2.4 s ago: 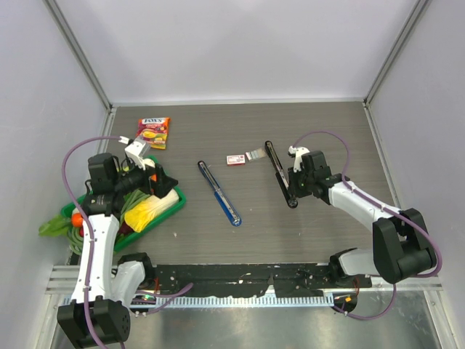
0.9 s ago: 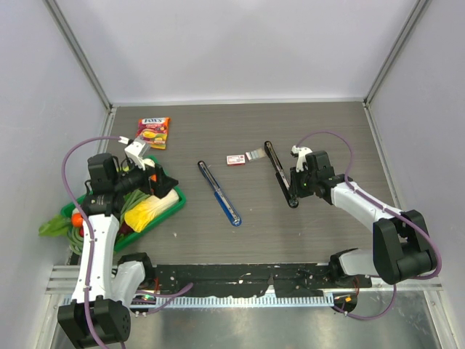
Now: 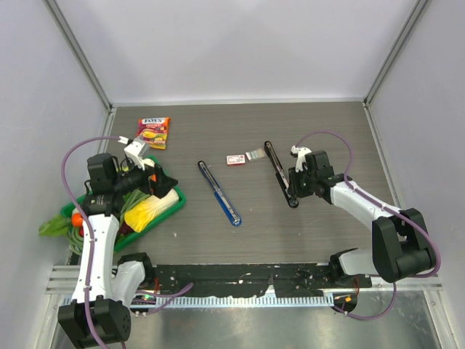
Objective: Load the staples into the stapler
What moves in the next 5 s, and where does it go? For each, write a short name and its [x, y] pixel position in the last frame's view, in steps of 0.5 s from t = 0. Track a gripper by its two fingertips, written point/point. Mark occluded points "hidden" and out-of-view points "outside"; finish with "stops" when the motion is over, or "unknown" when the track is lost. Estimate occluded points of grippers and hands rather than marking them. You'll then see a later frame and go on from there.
robot's right gripper: [289, 192]/[294, 191] [289, 192]/[294, 190] [288, 185]/[294, 181] [285, 189]/[290, 184] [286, 190]/[290, 184] [286, 192]/[290, 187] [288, 191]/[291, 188] [288, 189]/[290, 186] [293, 178]/[296, 176] [295, 185]/[297, 184] [291, 190]/[293, 189]

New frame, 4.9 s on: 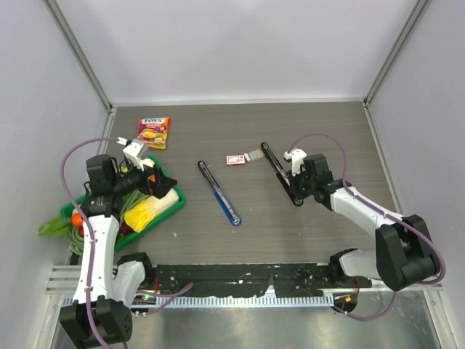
robot's right gripper: [291, 190]/[293, 189] [292, 189]/[294, 188] [292, 188]/[294, 186] [292, 188]/[295, 187] [293, 188]/[295, 187] [292, 188]/[294, 187] [292, 189]/[295, 187] [292, 191]/[296, 188] [291, 181]/[298, 177] [261, 153]/[267, 149] [253, 153]/[258, 150]

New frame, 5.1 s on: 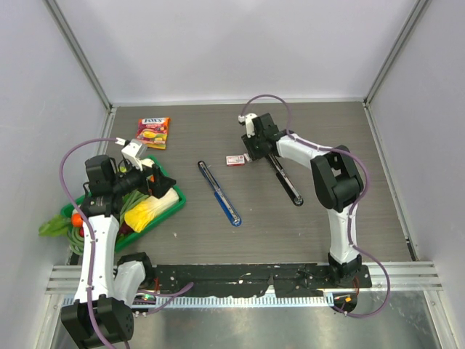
robot's right gripper: [251, 156]/[256, 153] [250, 157]/[255, 154] [252, 155]/[258, 152] [253, 154]/[258, 151] [252, 155]/[257, 152] [254, 153]/[259, 150] [256, 154]/[261, 151] [254, 155]/[259, 152] [252, 158]/[257, 155] [247, 155]/[254, 151] [244, 163]/[252, 159]

